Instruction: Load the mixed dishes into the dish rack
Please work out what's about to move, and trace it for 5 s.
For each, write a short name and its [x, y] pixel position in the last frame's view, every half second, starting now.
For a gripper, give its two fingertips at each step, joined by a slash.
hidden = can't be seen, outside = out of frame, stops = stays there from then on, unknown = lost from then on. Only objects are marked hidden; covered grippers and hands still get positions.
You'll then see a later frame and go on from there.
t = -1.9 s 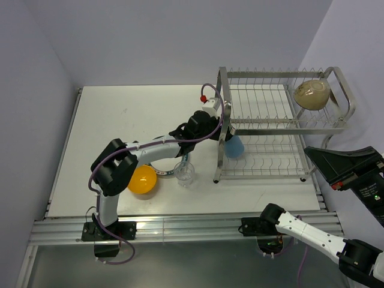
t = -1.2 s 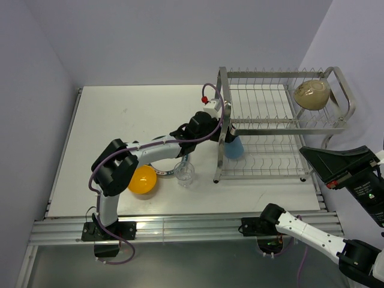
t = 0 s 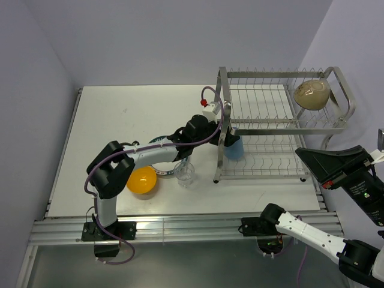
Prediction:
blue plastic cup: [233, 145] [233, 145] [232, 147] [231, 147] [233, 147] [233, 147] [235, 146] [241, 145] [246, 144] stops
robot's left gripper: [224, 134]/[239, 137] [224, 136]/[239, 140] [223, 139]/[238, 143] [219, 133]/[230, 136] [225, 140]/[227, 141] [220, 141]/[220, 141] [223, 147]/[223, 147] [233, 151]/[233, 151] [240, 151]/[240, 151] [233, 152]/[233, 152] [215, 141]/[218, 141]

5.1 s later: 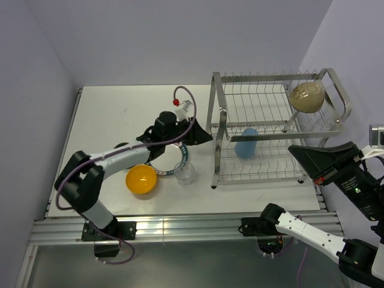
orange bowl: [141, 179] [141, 179] [141, 179] [141, 179] [140, 179] [137, 171] [149, 145] [170, 134] [194, 131] [209, 132] [222, 143]
robot's left gripper: [207, 137]/[212, 137] [169, 146]/[180, 143] [149, 167]/[160, 161] [143, 172]/[153, 166] [145, 172]/[150, 169] [146, 171]/[146, 171] [152, 126]/[152, 126] [169, 127]/[169, 127] [186, 124]/[186, 124] [204, 126]/[204, 126] [218, 135]/[218, 135]
robot's right gripper: [287, 142]/[287, 142] [259, 143]/[264, 140] [250, 147]/[256, 144] [253, 149]/[258, 146] [258, 149]/[262, 146] [257, 149]/[261, 145] [242, 148]/[248, 144] [243, 147]/[248, 144] [248, 146]/[252, 144] [251, 145]/[254, 143] [254, 146]/[257, 144]

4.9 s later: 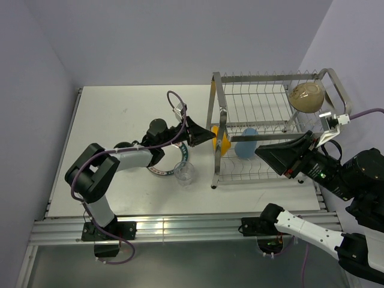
orange bowl: [220, 141] [226, 151] [224, 159] [230, 157] [231, 157] [231, 161] stops
robot's left gripper: [215, 135]/[215, 135] [222, 142]/[222, 142] [222, 149]/[222, 149] [226, 146]/[226, 146] [228, 147]/[228, 147] [226, 150]/[226, 150] [226, 153]/[227, 149] [221, 157]/[224, 149] [195, 143]/[200, 137] [168, 168]/[175, 163] [164, 173]/[171, 169]

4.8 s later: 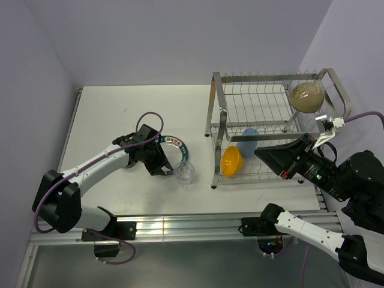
robot's left gripper: [164, 173]/[171, 168] [164, 173]/[170, 169] [166, 169]/[172, 164] [170, 174]/[177, 170] [168, 174]/[179, 168] [156, 155]/[168, 146] [125, 142]/[134, 130] [128, 152]/[137, 141] [129, 154]/[137, 144] [130, 155]/[138, 145] [131, 148]/[140, 137]
robot's right gripper: [252, 147]/[254, 146] [252, 147]/[254, 146] [252, 147]/[254, 146] [252, 147]/[254, 146] [247, 141]/[249, 139] [203, 146]/[205, 144] [181, 176]/[182, 175] [176, 190]/[180, 185] [176, 185]/[182, 178] [178, 183]/[182, 178] [170, 169]/[170, 169]

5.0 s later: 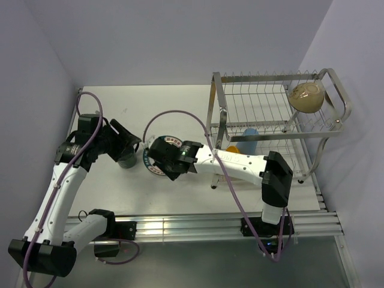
clear drinking glass: hidden hidden [165, 109] [154, 100] [147, 98] [142, 95] [141, 102] [141, 103] [140, 98] [138, 95] [143, 98]
robot's left gripper: [131, 150]/[139, 139] [132, 118]/[134, 105] [139, 107]/[123, 88] [138, 104]/[120, 84] [141, 104]/[123, 84] [140, 103]/[122, 83] [138, 102]/[120, 85] [139, 101]/[120, 84] [137, 95]/[121, 80] [138, 95]/[122, 79] [138, 95]/[125, 81]
robot's right gripper: [173, 172]/[173, 172] [159, 124]/[159, 124] [160, 112]/[160, 112] [152, 106]/[152, 106] [144, 105]/[144, 105] [138, 102]/[138, 102] [139, 112]/[139, 112] [139, 111]/[139, 111] [137, 104]/[137, 104] [133, 104]/[133, 104] [129, 108]/[140, 101]

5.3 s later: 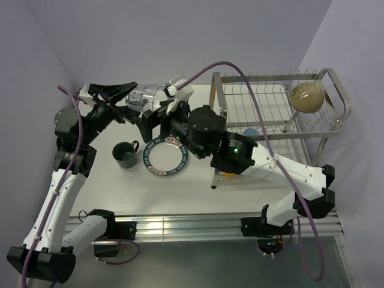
clear drinking glass: [146, 99] [160, 121] [181, 141] [197, 139] [208, 136] [215, 134] [220, 133] [224, 133] stops
robot's left gripper: [145, 99]/[135, 83] [153, 118]/[157, 106] [173, 130]/[186, 130] [190, 128]/[202, 129] [203, 128]/[214, 128] [215, 124]/[226, 125] [216, 128]/[227, 128] [217, 123]/[228, 123] [217, 122]/[229, 122] [213, 125]/[230, 125] [212, 125]/[229, 125]
robot's right gripper: [134, 116]/[160, 102] [203, 91]/[224, 78] [244, 96]/[257, 83] [265, 101]/[273, 89] [270, 102]/[277, 91] [274, 104]/[282, 94] [280, 105]/[287, 94] [281, 105]/[287, 95] [281, 105]/[287, 95] [278, 106]/[285, 96] [275, 108]/[283, 97]

